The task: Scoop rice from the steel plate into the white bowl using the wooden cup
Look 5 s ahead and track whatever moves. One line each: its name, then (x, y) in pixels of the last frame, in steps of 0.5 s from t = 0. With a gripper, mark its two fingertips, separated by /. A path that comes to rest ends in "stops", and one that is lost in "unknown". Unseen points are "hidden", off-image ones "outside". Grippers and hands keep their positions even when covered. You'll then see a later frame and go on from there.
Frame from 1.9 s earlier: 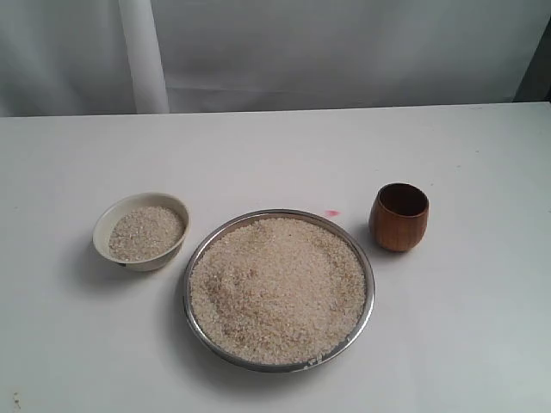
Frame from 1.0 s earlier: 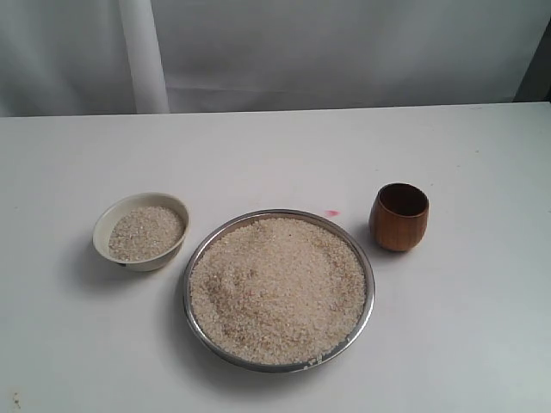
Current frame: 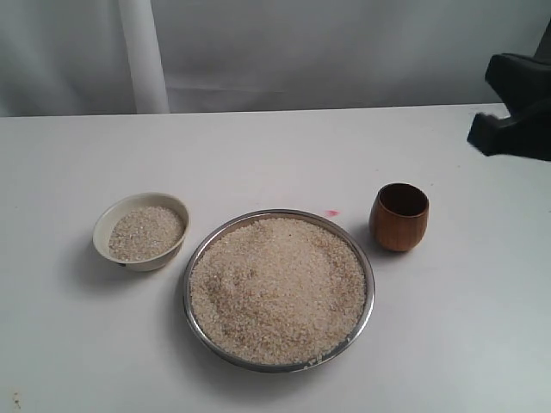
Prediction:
wooden cup: (399, 217) (399, 217) (399, 217) (399, 217) (399, 217) (399, 217) (399, 217) (399, 217) (402, 216) (404, 217) (391, 146)
robot's right gripper: (491, 72)/(491, 72) (430, 234)/(430, 234) (420, 258)/(437, 253) (392, 260)/(464, 237) (381, 240)/(452, 218) (364, 222)/(431, 202) (361, 214)/(427, 199) (363, 216)/(428, 201) (371, 220)/(420, 208) (371, 220)/(419, 209) (373, 163)/(410, 111)

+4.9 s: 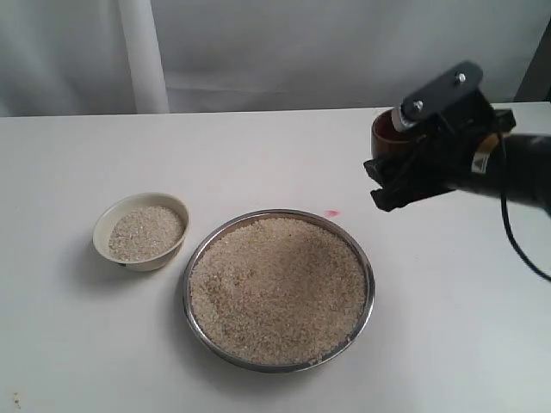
wooden cup: (400, 145) (351, 151) (347, 171) (343, 192) (331, 213) (316, 231) (307, 242) (301, 248) (298, 257) (297, 267) (290, 272)
steel plate of rice: (279, 290) (279, 290) (279, 290) (279, 290) (279, 290) (279, 290) (279, 291) (277, 292) (275, 295) (274, 298) (269, 300)
robot's right gripper: (372, 166)/(421, 131) (358, 175)/(350, 107) (382, 199)/(348, 149) (377, 213)/(337, 170) (355, 231)/(314, 192) (335, 253)/(293, 213) (328, 264)/(286, 223) (324, 274)/(285, 228) (316, 288)/(283, 237) (309, 295)/(287, 238) (297, 298)/(288, 239)

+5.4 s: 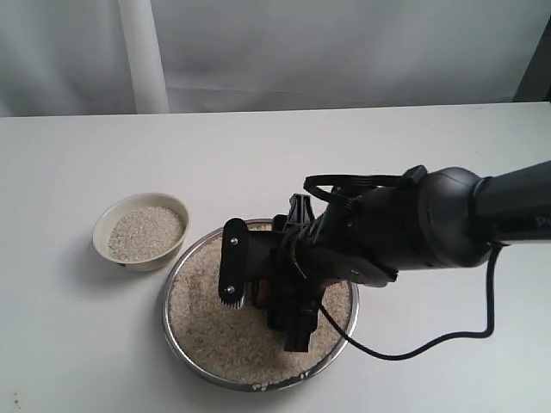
wooden cup: (277, 277) (270, 275) (264, 273) (256, 261) (242, 236) (224, 196) (188, 165) (154, 166) (149, 188) (152, 188) (148, 187)
steel plate of rice: (261, 304) (255, 306) (249, 307) stops
robot's right gripper: (275, 312)/(277, 250) (254, 314)/(263, 252) (249, 312)/(259, 250) (253, 291)/(270, 229) (223, 268)/(253, 206) (212, 249)/(246, 188) (183, 141)/(217, 87) (150, 205)/(168, 149) (160, 205)/(158, 148) (187, 194)/(164, 142) (182, 189)/(149, 141)

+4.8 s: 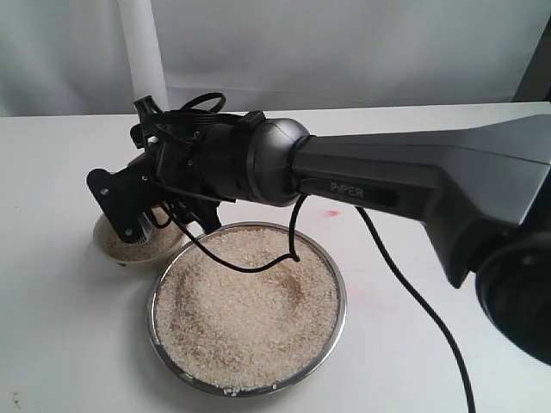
wooden cup: (151, 188) (143, 187) (142, 185) (217, 168) (280, 219) (280, 238) (274, 250) (259, 264) (250, 272) (243, 274) (237, 269)
robot's right gripper: (185, 190)/(157, 141) (178, 183)/(138, 139) (174, 168)/(125, 131) (189, 172)/(169, 110) (313, 231)/(282, 180) (312, 242)/(279, 195) (303, 255)/(270, 209) (280, 277)/(251, 228) (264, 295)/(240, 241) (264, 305)/(247, 248) (245, 304)/(242, 243)

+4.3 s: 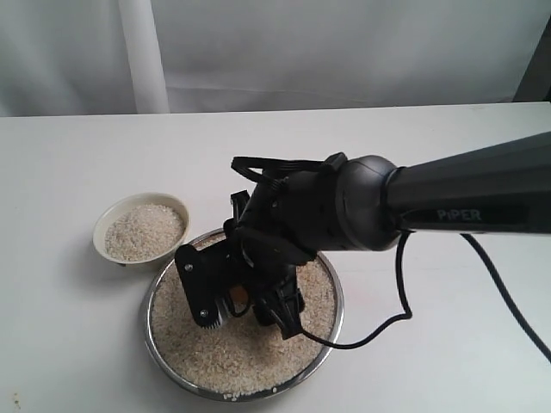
wooden cup: (245, 275) (240, 271) (234, 266) (229, 262) (221, 248) (203, 219) (179, 189) (155, 160) (157, 180) (160, 193) (155, 193)
robot's right gripper: (268, 306)/(246, 250) (257, 305)/(249, 246) (231, 299)/(237, 238) (216, 286)/(232, 225) (207, 273)/(229, 213) (192, 250)/(223, 192) (169, 207)/(198, 151) (144, 185)/(164, 129) (151, 211)/(154, 155) (172, 213)/(161, 158) (178, 205)/(152, 155)

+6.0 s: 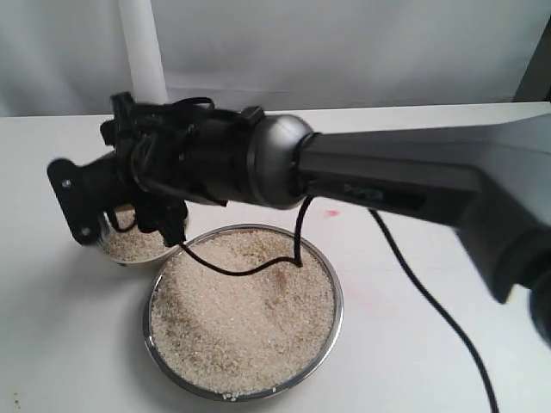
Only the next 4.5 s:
wooden cup: (138, 178) (212, 155) (270, 245) (256, 258) (243, 270) (237, 280) (238, 274) (224, 254) (207, 234) (188, 197)
robot's right gripper: (145, 195)/(126, 135) (243, 192)/(230, 126) (300, 262)/(273, 207) (289, 288)/(262, 236) (253, 297)/(234, 241) (240, 304)/(227, 245) (234, 305)/(236, 243) (205, 280)/(226, 220) (194, 263)/(222, 205) (182, 245)/(213, 188)

